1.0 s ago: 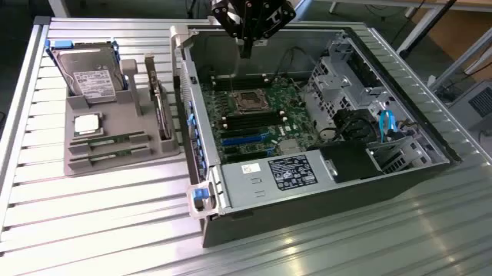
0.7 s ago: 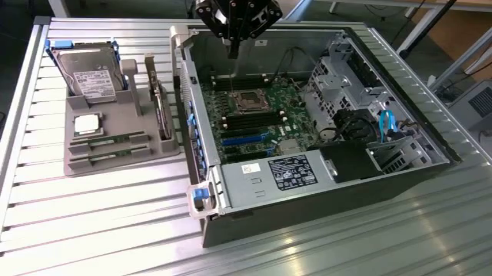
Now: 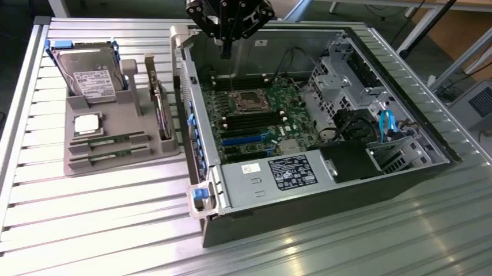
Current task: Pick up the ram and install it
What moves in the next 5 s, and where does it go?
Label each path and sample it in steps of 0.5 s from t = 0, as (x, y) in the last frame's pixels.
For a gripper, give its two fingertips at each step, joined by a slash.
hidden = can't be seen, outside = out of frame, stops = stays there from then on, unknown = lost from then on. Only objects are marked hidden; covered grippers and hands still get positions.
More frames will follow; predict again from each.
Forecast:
black robot gripper: (223, 59)/(228, 59) (219, 59)/(224, 59) (214, 59)/(219, 59) (207, 59)/(213, 59) (201, 58)/(206, 58) (189, 59)/(195, 59) (178, 61)/(183, 61) (167, 61)/(173, 61) (157, 62)/(163, 62) (147, 62)/(152, 62) (129, 63)/(135, 63)

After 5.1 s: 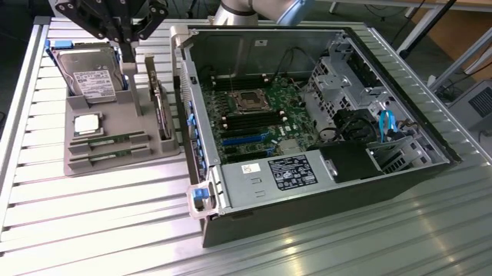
black robot gripper: (126, 63)/(132, 63) (120, 64)/(126, 64) (116, 68)/(122, 68) (116, 74)/(122, 74) stops

